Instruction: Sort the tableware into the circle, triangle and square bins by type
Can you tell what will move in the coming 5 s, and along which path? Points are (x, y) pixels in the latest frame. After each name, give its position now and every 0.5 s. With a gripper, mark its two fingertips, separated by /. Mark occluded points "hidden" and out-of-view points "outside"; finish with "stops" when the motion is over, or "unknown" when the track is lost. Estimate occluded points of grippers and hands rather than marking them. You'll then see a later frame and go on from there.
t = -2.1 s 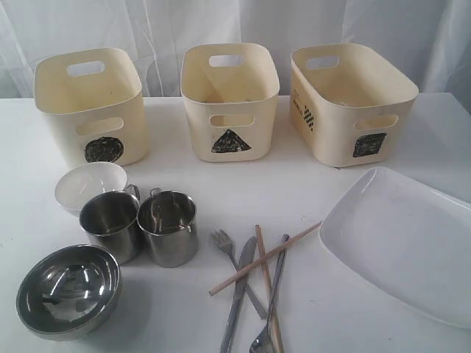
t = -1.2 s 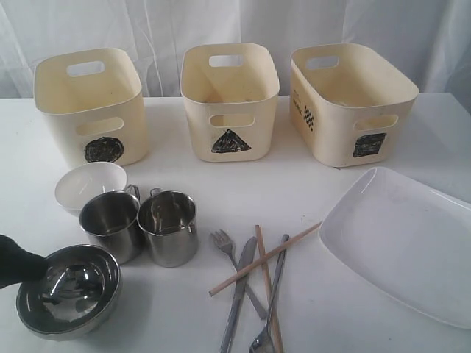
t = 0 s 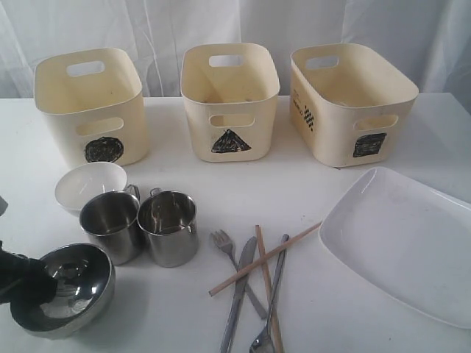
steel bowl: (63, 290) (42, 159) (26, 6) (113, 60) (119, 82) (120, 101) (107, 110) (104, 113) stops
cream bin with circle mark: (92, 109) (92, 109) (92, 109) (96, 107) (105, 108) (112, 109) (109, 111) (105, 113) stops
robot's left gripper: (42, 288)/(53, 284) (30, 180)/(40, 175) outside (80, 43)/(91, 45) (98, 65)/(108, 69) (104, 64)/(123, 75) (73, 82)/(75, 83) (60, 77)/(63, 79) (13, 14)/(15, 15) outside (8, 190)/(26, 178)

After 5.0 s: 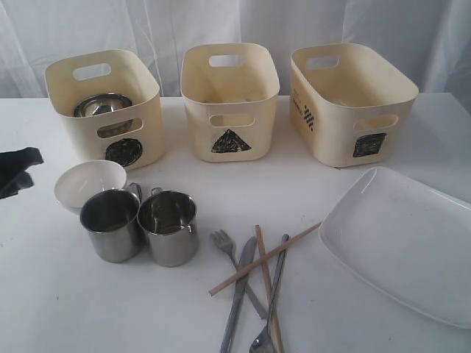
small white bowl: (91, 187) (91, 187) (91, 185) (64, 132) (53, 33) (91, 60) (96, 88) (99, 110) stops
robot's left gripper: (8, 190)/(26, 178) (43, 188)/(72, 168) (64, 195)/(71, 191) (29, 124)/(35, 123) (34, 21)/(40, 20) (70, 78)/(73, 72) (78, 80)/(87, 62) (25, 70)/(25, 68) outside outside (74, 201)/(110, 191)

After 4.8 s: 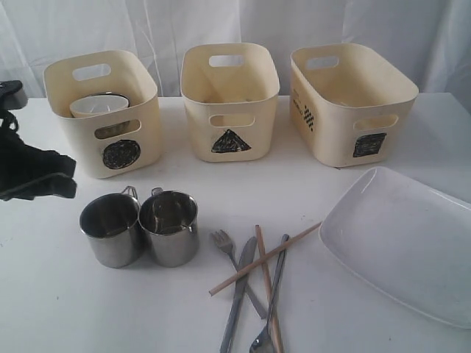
steel mug: (113, 229) (113, 229) (67, 89) hidden (102, 79) (99, 93) stops
steel mug: (169, 228) (169, 228) (170, 228) (171, 228) (171, 228) (171, 228) (171, 228) (171, 228) (171, 228) (168, 216) (166, 213)
robot's left gripper: (32, 191)/(76, 181) (86, 227)/(116, 219) (55, 158)/(61, 159) outside (73, 55)/(98, 60) (75, 74)/(103, 76) (122, 166)/(144, 162) (123, 223)/(144, 223) (134, 177)/(156, 174) (158, 178)/(181, 184) (135, 171)/(156, 180)

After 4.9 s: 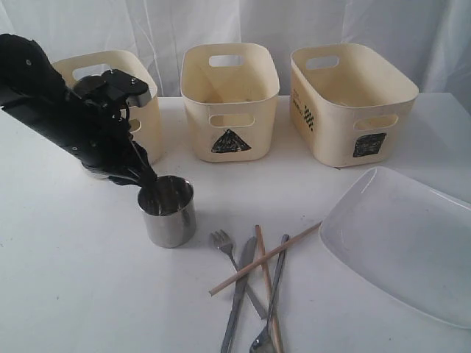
steel mug: (98, 96) (98, 96) (98, 96) (98, 96) (100, 102) (103, 107) stops
steel mug: (168, 211) (159, 219) (98, 152) (71, 46) (88, 53) (98, 99) stops
robot's left gripper: (137, 169)/(158, 177) (137, 197)/(158, 205) (97, 169)/(102, 172) outside (60, 50)/(88, 59) outside outside outside outside outside outside

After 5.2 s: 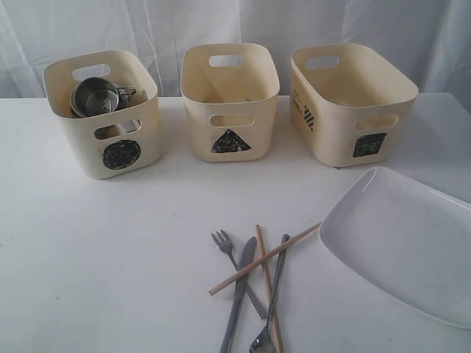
robot's right gripper: outside outside outside outside outside (463, 63)/(463, 63) (403, 264)/(403, 264) (274, 227)/(274, 226) (266, 250)/(266, 249) (259, 242)/(259, 225) (271, 261)/(270, 245)

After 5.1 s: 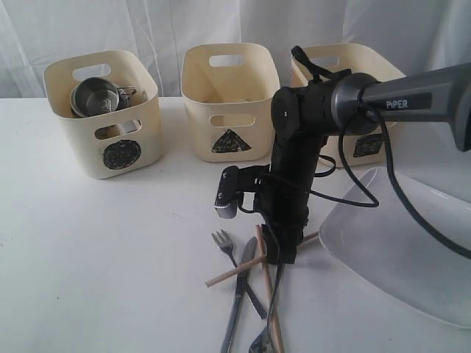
wooden chopstick: (267, 257) (271, 249) (260, 150) (250, 51) hidden hidden hidden hidden hidden hidden hidden
white square plate: (412, 246) (428, 252) stops
robot's right gripper: (272, 261)/(270, 245) (269, 255)/(269, 251) (243, 153)/(244, 148) outside (218, 33)/(238, 24) (250, 62)/(250, 62) (251, 216)/(251, 216) (290, 271)/(290, 271) (267, 255)/(276, 250) (255, 307)/(283, 294) (250, 303)/(270, 296)

